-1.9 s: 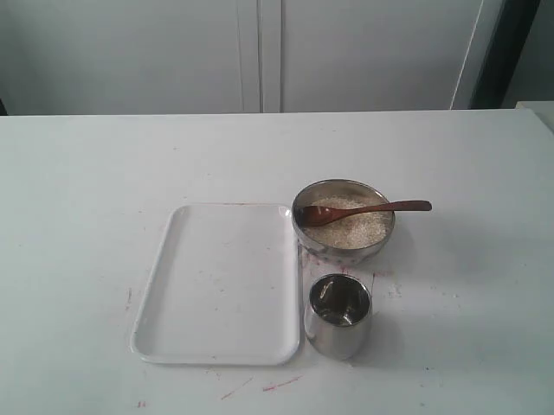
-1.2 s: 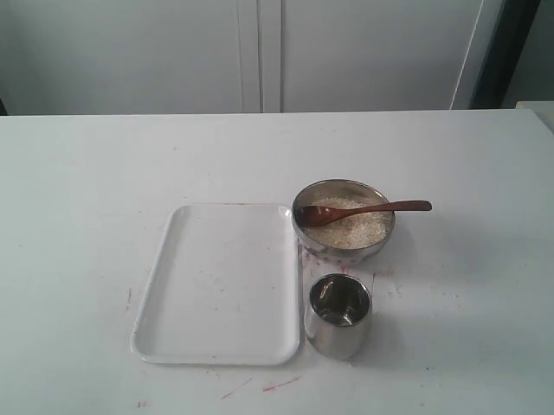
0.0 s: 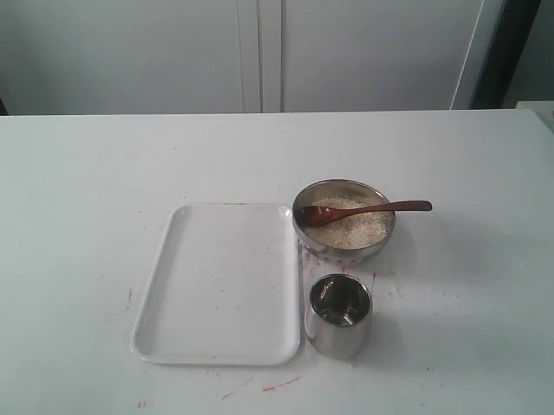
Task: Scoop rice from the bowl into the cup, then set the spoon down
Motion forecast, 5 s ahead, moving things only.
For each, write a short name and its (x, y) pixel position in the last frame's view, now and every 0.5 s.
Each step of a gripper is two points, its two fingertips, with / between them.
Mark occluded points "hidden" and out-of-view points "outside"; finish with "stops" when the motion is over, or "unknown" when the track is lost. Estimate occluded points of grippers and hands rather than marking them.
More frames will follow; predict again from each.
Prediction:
brown wooden spoon: (363, 212) (363, 212) (363, 212) (363, 212) (363, 212) (363, 212) (363, 212) (363, 210) (368, 199) (374, 183) (389, 161)
robot's right gripper: outside (440, 150)/(440, 150) (426, 180)/(426, 180) (422, 192)/(426, 176) (428, 222)/(422, 187) (416, 221)/(410, 186) (412, 219)/(406, 185) (405, 222)/(401, 189) (406, 224)/(404, 209) (420, 198)/(425, 188) (426, 177)/(441, 166)

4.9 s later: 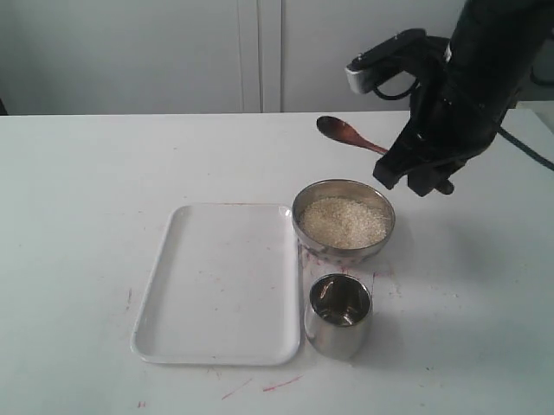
brown wooden spoon: (383, 153) (410, 192) hidden hidden hidden hidden (374, 228) (380, 218) (389, 203) (407, 182) (398, 260)
robot's right gripper: (416, 190)/(430, 181) (465, 240)/(478, 224) (481, 201)/(486, 182) (432, 187)/(430, 171) (430, 194)/(427, 179) (437, 204)/(435, 189) (421, 226)/(421, 210) (421, 253)/(426, 239) (418, 242)/(427, 231) (467, 224)/(478, 210) (464, 303)/(479, 286)

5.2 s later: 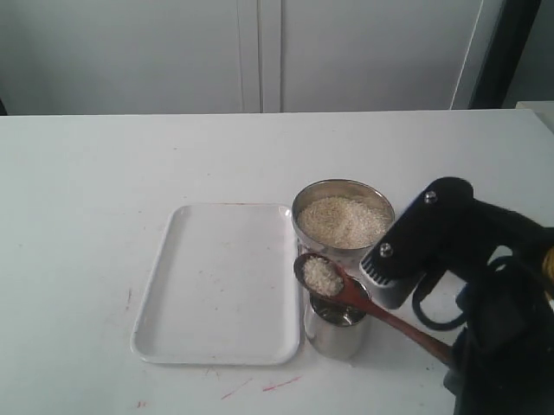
brown wooden spoon: (386, 317) (413, 308) (427, 305) (419, 293) (419, 283) (422, 278) (426, 276) (426, 274) (424, 261) (423, 249) (421, 250)
robot's right gripper: (460, 392)/(474, 370) (503, 372)/(513, 349) (496, 353)/(503, 331) (491, 322)/(496, 300) (493, 300)/(496, 278) (502, 280)/(504, 258) (507, 268)/(505, 245) (504, 255)/(500, 233) (500, 231)/(494, 210) (500, 209)/(493, 188) (503, 222)/(498, 200)

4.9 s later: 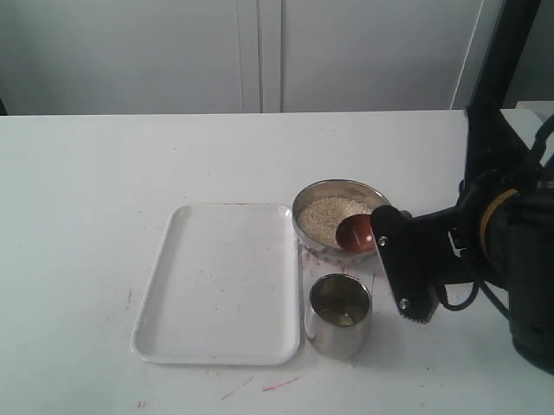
brown wooden spoon: (423, 250) (409, 249) (362, 273) hidden hidden hidden hidden (219, 271) stops
robot's right gripper: (500, 212)/(493, 191) (485, 283)/(494, 262) (383, 354)/(406, 348) (216, 273)/(235, 271) (216, 314)/(233, 313) (225, 299)/(242, 298) (225, 305)/(242, 304) (214, 311)/(230, 310) (209, 311)/(234, 310) (230, 264)/(257, 256) (398, 267)/(398, 267)

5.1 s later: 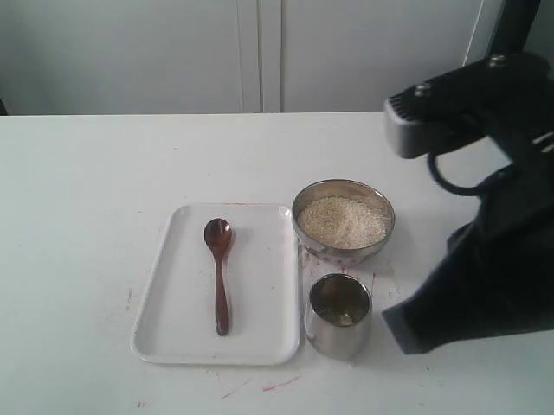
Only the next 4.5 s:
robot's right gripper: (444, 288)/(445, 288) (515, 270)/(515, 270) (473, 142)/(473, 142) (551, 221)/(551, 221) outside outside outside stops

